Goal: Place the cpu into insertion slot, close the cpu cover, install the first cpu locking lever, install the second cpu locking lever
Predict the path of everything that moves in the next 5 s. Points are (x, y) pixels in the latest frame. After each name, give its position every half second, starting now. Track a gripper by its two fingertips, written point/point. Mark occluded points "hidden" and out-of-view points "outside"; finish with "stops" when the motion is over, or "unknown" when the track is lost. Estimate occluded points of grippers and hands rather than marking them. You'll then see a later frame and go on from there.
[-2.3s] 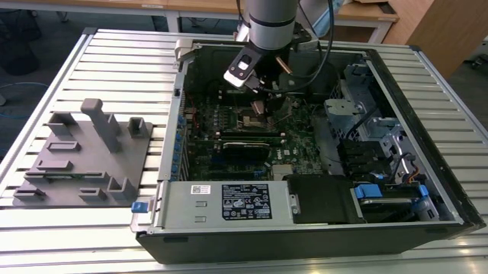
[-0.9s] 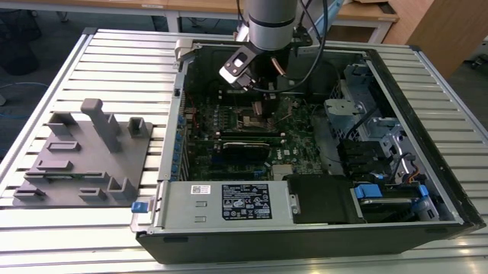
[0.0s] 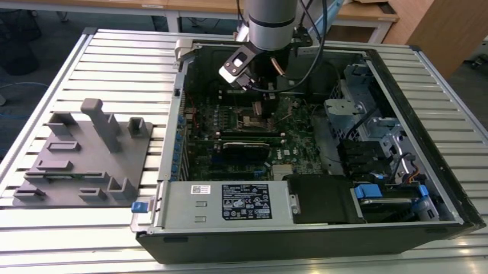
square silver CPU chip: (263, 107) (261, 108) (260, 109) (258, 110) (256, 111) (256, 112) (256, 113) stops
gripper: (267, 117)/(264, 104) (265, 118)/(263, 104) (263, 118)/(260, 104) (261, 119)/(259, 105) (260, 121)/(257, 107) (259, 122)/(257, 108) (259, 122)/(257, 108) stops

